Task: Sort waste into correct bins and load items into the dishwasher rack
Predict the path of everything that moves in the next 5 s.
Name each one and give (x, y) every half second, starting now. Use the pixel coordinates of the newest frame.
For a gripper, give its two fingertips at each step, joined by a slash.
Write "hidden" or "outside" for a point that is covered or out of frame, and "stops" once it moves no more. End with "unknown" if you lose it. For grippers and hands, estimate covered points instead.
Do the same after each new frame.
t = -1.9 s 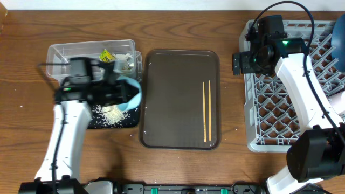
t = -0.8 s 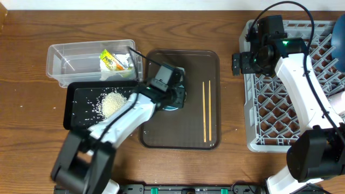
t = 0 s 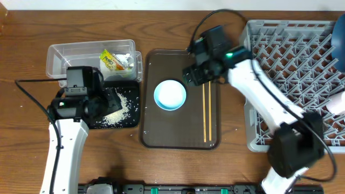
light blue bowl: (170, 95) (170, 95) (183, 89) hidden hidden (322, 52) (311, 60) (300, 66) (296, 67) stops
robot's right gripper: (183, 81)/(201, 73) (181, 96)/(186, 94) (198, 83)/(198, 83) (276, 24)/(276, 24) (327, 31)/(327, 31) (331, 46)/(331, 46) (321, 56)/(322, 56) (284, 64)/(302, 60) (242, 58)/(264, 54) (202, 93)/(216, 91) (204, 109)/(213, 109)

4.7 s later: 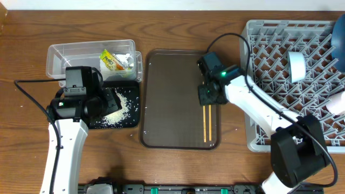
wooden chopstick: (210, 110) (210, 110) (210, 110) (209, 109) (214, 99) (243, 71) (267, 81) (255, 82) stops
robot's right gripper: (203, 100)/(214, 99) (205, 112)/(212, 111) (207, 114)/(212, 114) (210, 116)/(211, 115) (209, 108)/(209, 108) (252, 78)/(252, 78) (265, 87)/(268, 88) (257, 76)/(268, 77) (205, 81)/(216, 78) (198, 106)/(206, 105) (204, 105)/(204, 105)

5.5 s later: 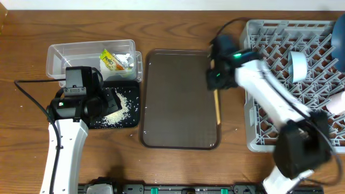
robot's left gripper: (105, 107)/(119, 100) (105, 107)/(119, 100) (104, 107)/(120, 100) (105, 111)/(126, 104) (101, 112)/(125, 107) (100, 121)/(126, 118) stops
robot's right gripper: (217, 82)/(217, 82) (265, 71)/(265, 71) (258, 77)/(269, 77) (259, 72)/(281, 76) (259, 76)/(286, 80) (264, 98)/(294, 102) (262, 108)/(291, 112) (262, 109)/(292, 113) (253, 114)/(284, 113) (258, 106)/(290, 106) (255, 110)/(286, 110)

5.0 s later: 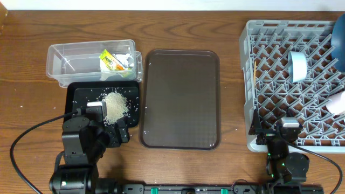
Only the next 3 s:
robot's left gripper: (100, 121)/(126, 118) (100, 121)/(126, 118) (100, 121)/(126, 118) (98, 125)/(125, 123) (97, 113)/(123, 111) (92, 112)/(118, 109) (92, 112)/(118, 109)

